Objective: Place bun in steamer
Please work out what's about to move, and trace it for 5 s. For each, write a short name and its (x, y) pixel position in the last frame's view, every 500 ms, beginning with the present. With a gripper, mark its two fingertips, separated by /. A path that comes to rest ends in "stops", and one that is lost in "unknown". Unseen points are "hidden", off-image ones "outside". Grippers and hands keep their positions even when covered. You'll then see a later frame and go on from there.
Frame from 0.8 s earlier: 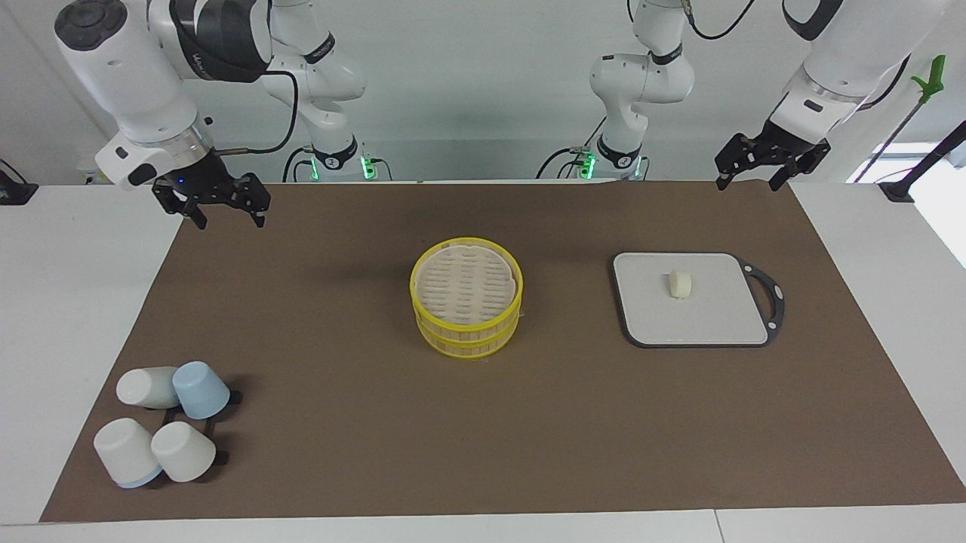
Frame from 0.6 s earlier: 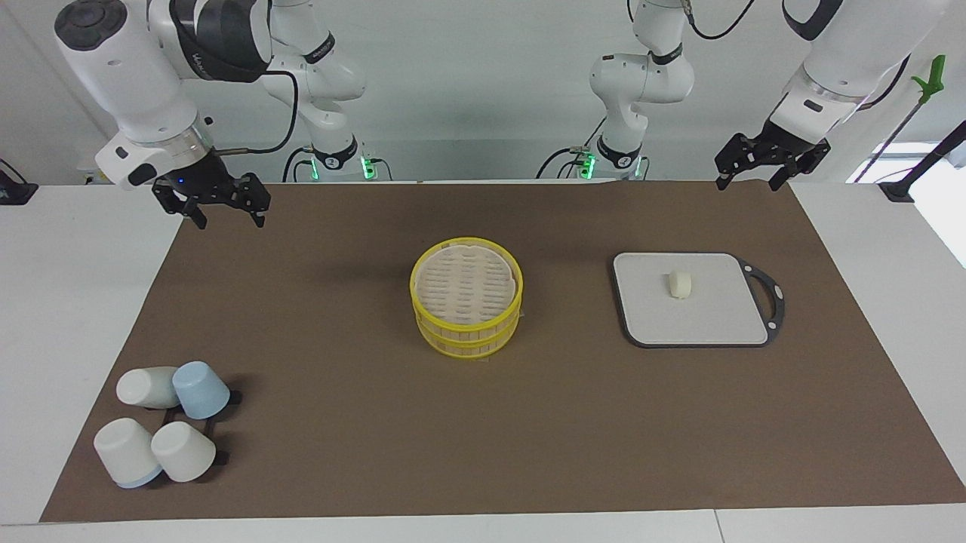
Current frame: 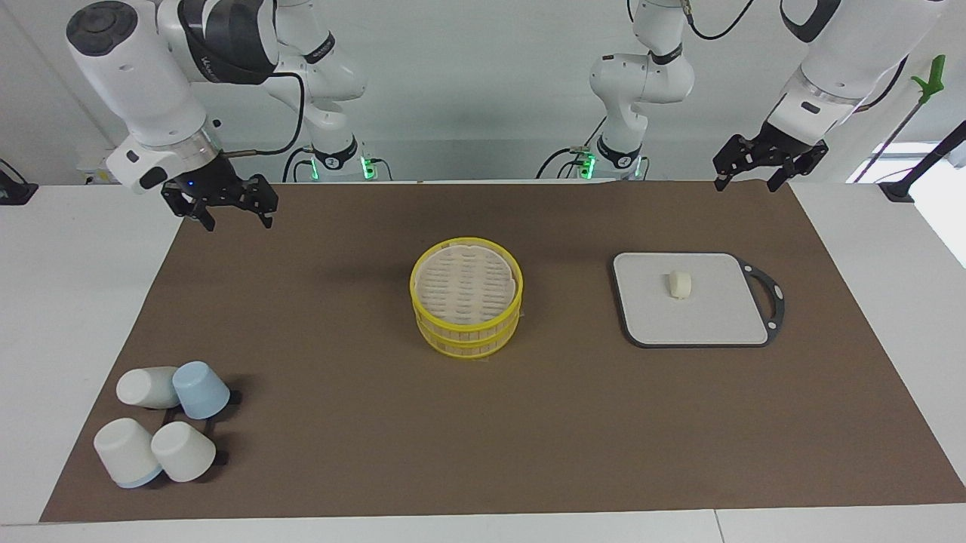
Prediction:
yellow bamboo steamer lid: (466, 288) (466, 288) (466, 288) (466, 288) (466, 288) (466, 288) (454, 285) (430, 287) (325, 320) (242, 345) (247, 345)
small white bun: (679, 284) (679, 284) (679, 284) (679, 284) (677, 284) (681, 285) (694, 276) (703, 266) (600, 269) (489, 280) (471, 291)
robot's left gripper: (722, 188)/(770, 188) (689, 228)/(730, 229) (660, 264)/(698, 267) (651, 275)/(689, 279) (663, 280)/(676, 281) (669, 280)/(682, 282) (689, 264)/(703, 265) (668, 257)/(683, 256) (543, 261)/(558, 260) (472, 275)/(486, 275) (457, 289)/(475, 289)
robot's right gripper: (215, 228)/(269, 225) (306, 258)/(358, 256) (448, 264)/(495, 265) (486, 267)/(530, 269) (499, 273)/(538, 275) (502, 279)/(525, 281) (508, 279)/(512, 279) (423, 305)/(428, 305) (321, 320)/(326, 319) stops

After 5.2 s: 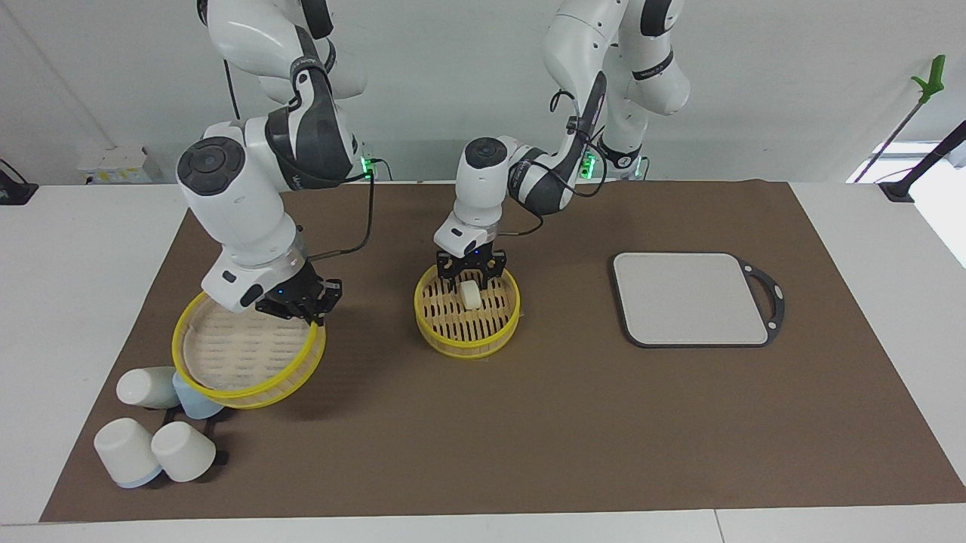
yellow bamboo steamer lid: (249, 345) (261, 342) (386, 298) (453, 297) (459, 296) (462, 293) stops
robot's left gripper: (451, 288)/(482, 287) (498, 281)/(539, 275) (631, 248)/(672, 241) (686, 210)/(731, 207) (695, 190)/(740, 187) (710, 190)/(756, 187) stops
robot's right gripper: (316, 324)/(321, 323) (337, 324)/(342, 324) (455, 290)/(460, 290) (509, 297)/(513, 297) (510, 297)/(514, 297) (516, 292)/(520, 292) (522, 287)/(526, 287) (519, 289)/(523, 289) (511, 289)/(529, 289) (412, 297)/(462, 296) (280, 278)/(336, 274)

